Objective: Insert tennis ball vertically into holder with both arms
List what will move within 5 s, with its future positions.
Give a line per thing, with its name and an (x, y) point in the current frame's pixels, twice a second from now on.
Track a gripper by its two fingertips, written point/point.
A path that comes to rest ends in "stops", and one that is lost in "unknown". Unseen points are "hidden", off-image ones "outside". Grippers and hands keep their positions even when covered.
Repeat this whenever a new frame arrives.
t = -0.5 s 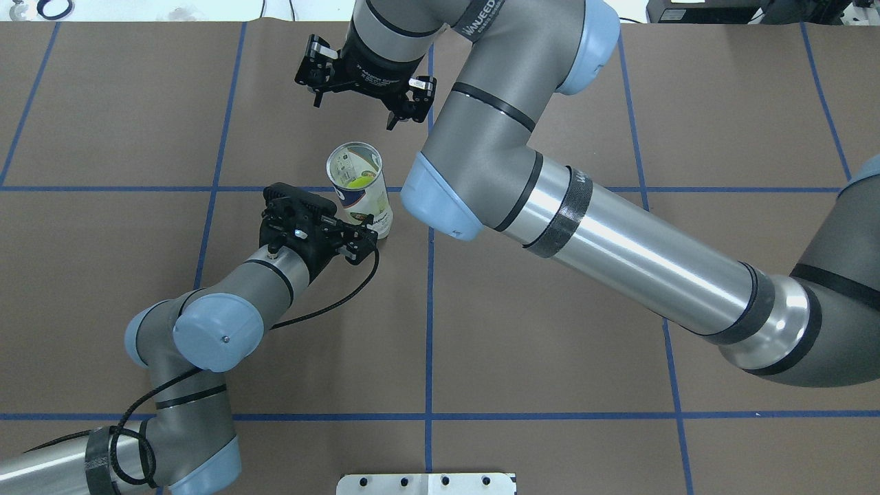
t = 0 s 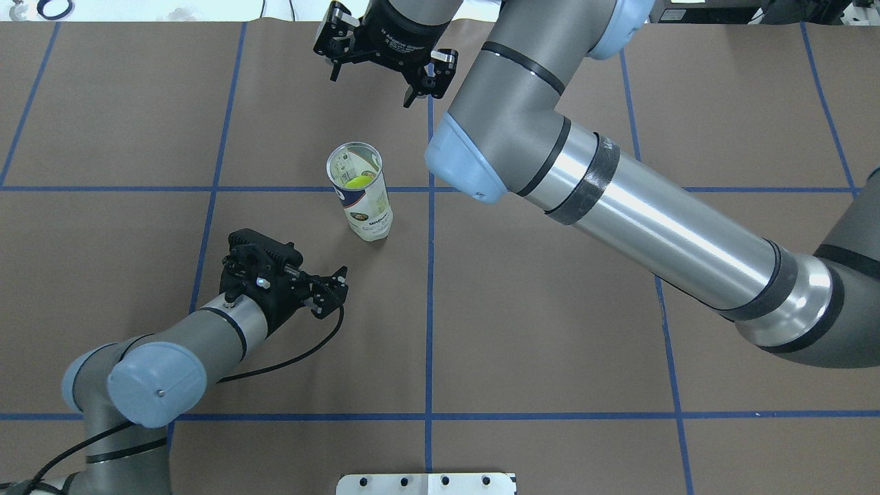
robot's left gripper: (293, 248)/(342, 271) (256, 282)/(301, 308) (168, 207)/(215, 223) (54, 147)/(104, 166) outside outside outside outside outside outside outside
robot's right gripper: (340, 75)/(405, 99) (458, 38)/(518, 60) (636, 52)/(687, 54) (774, 73)/(822, 63) (828, 101)/(879, 87) outside outside outside outside outside outside

